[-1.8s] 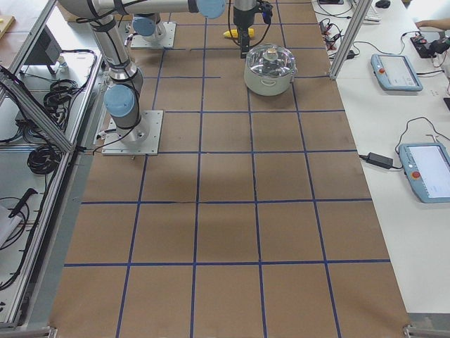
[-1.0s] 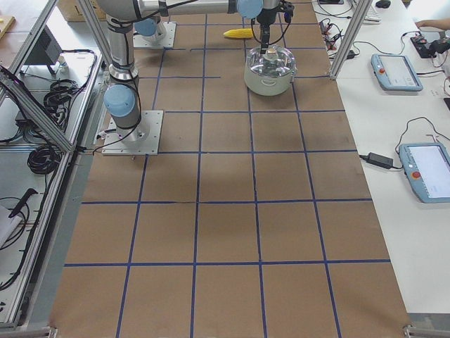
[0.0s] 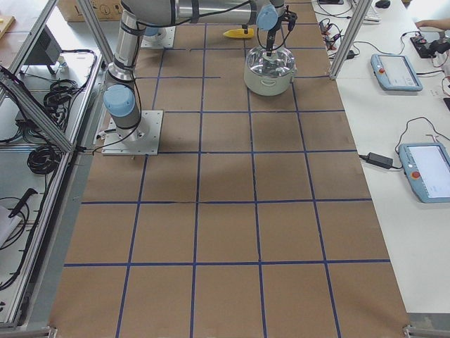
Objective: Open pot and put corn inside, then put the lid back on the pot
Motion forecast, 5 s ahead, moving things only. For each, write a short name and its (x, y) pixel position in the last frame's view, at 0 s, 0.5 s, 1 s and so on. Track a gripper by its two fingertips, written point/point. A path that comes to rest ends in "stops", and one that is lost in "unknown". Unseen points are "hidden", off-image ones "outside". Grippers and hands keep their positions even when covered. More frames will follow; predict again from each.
glass pot lid: (271, 60) (271, 60) (273, 61) (275, 63) (278, 65) (277, 77) (275, 91) (273, 99) stops
yellow corn cob: (239, 33) (239, 33) (239, 33) (239, 33) (239, 33) hidden hidden hidden (258, 11) hidden hidden
robot's left gripper: (249, 24)/(246, 32) (250, 23)/(247, 32) (248, 23)/(246, 31) (242, 25)/(242, 33) (242, 26)/(243, 35) (243, 28)/(243, 36) (245, 28)/(245, 31) (254, 12)/(254, 14) (270, 14)/(271, 16) (276, 36)/(277, 38) (276, 47)/(278, 49)
robot's right gripper: (271, 44)/(269, 56) (270, 48)/(268, 59) (270, 52)/(269, 58) (274, 46)/(273, 52) (278, 52)/(279, 58) (277, 75)/(279, 83) (274, 87)/(276, 95) (273, 91)/(275, 99) stops

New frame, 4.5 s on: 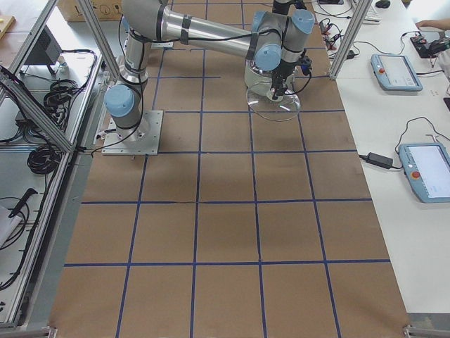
glass pot lid: (273, 101) (273, 101) (273, 99) (274, 95) (275, 91) (276, 81) (277, 66) (276, 59) (275, 60) stops
robot's left gripper: (276, 36)/(277, 38) (276, 47)/(278, 49) (276, 50)/(278, 53) (276, 42)/(280, 52) (277, 24)/(278, 35) (257, 1)/(258, 11) outside/(251, 4) outside/(250, 1) stops
robot's right gripper: (273, 91)/(275, 99) (273, 91)/(275, 99) (273, 91)/(275, 98) (273, 90)/(275, 98) (274, 84)/(276, 91) (273, 61)/(276, 68) (275, 50)/(276, 56) (276, 49)/(276, 55) (273, 50)/(273, 56) stops

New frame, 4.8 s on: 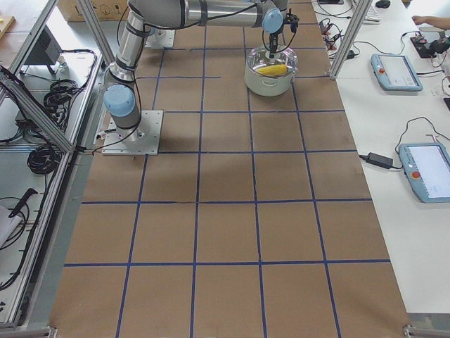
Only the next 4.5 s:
robot's right gripper: (271, 51)/(271, 57) (270, 51)/(271, 57) (270, 51)/(270, 57) (270, 51)/(270, 57) (270, 48)/(271, 58) (273, 45)/(274, 57) (260, 50)/(263, 63) (242, 52)/(244, 66) (243, 48)/(246, 62) (246, 48)/(249, 62)

